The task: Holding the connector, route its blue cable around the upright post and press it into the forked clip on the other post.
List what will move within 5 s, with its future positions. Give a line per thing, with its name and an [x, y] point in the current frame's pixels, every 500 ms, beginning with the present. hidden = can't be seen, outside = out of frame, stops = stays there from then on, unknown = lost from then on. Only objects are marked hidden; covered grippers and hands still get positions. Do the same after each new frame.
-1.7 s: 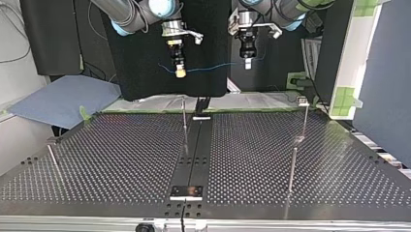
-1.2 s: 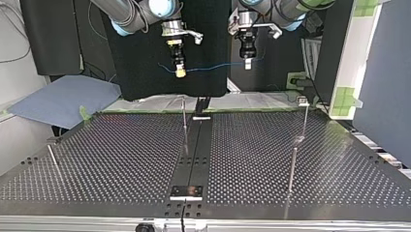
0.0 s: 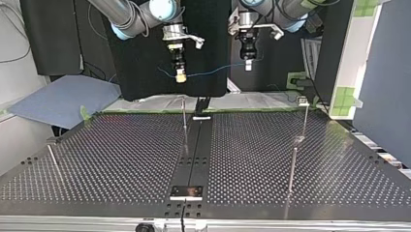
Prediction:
blue cable with connector: [211, 72] [214, 80] [217, 92] [224, 103] [238, 117] [243, 133] [248, 142] [256, 147] [253, 147] [248, 148] [243, 149]
robot's left gripper: [248, 69] [256, 80] [268, 97] [292, 113] [316, 131] [323, 153] [330, 166] [350, 179] [340, 183] [323, 178] [313, 174]
robot's right gripper: [181, 78] [183, 87] [181, 98] [184, 107] [188, 116] [188, 136] [193, 139] [195, 140] [193, 141] [190, 140] [192, 134]

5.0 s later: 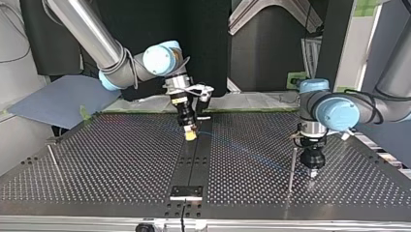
blue cable with connector: [243, 149] [242, 145] [241, 141] [241, 137] [239, 132] [235, 128] [234, 126] stops
robot's left gripper: [313, 174] [304, 168] [304, 167] [303, 167] [304, 167] [304, 167] [304, 166] [303, 166] [303, 165] stops
robot's right gripper: [192, 134] [192, 124] [198, 108] [198, 92] [190, 86] [178, 81] [173, 71] [172, 74] [169, 75] [165, 82] [166, 84]

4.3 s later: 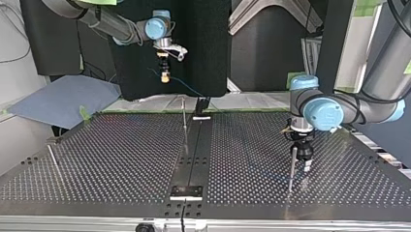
blue cable with connector: [231, 125] [232, 124] [232, 124] [234, 123] [236, 123] [238, 123] [240, 124] stops
robot's left gripper: [302, 165] [301, 164] [299, 164] [300, 161] [298, 157] [303, 153] [308, 148] [312, 147] [319, 141] [315, 145] [317, 142]
robot's right gripper: [166, 78] [166, 86] [163, 83] stops

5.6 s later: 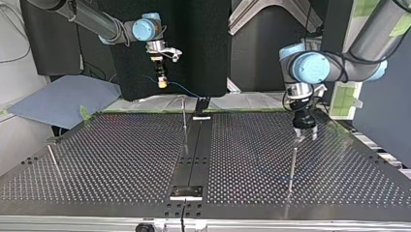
robot's left gripper: [308, 136] [317, 130] [324, 133] [331, 149] [320, 162] [326, 171] [312, 155] [304, 140] [303, 138] [304, 137] [293, 142]

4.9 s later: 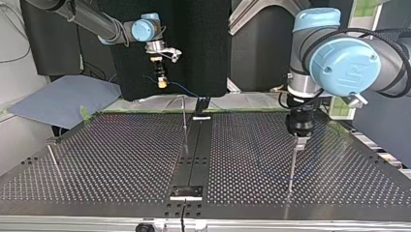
robot's left gripper: [297, 141] [271, 147] [243, 147] [252, 150] [256, 160] [258, 159] [261, 160] [257, 156] [253, 146] [252, 136] [249, 126]

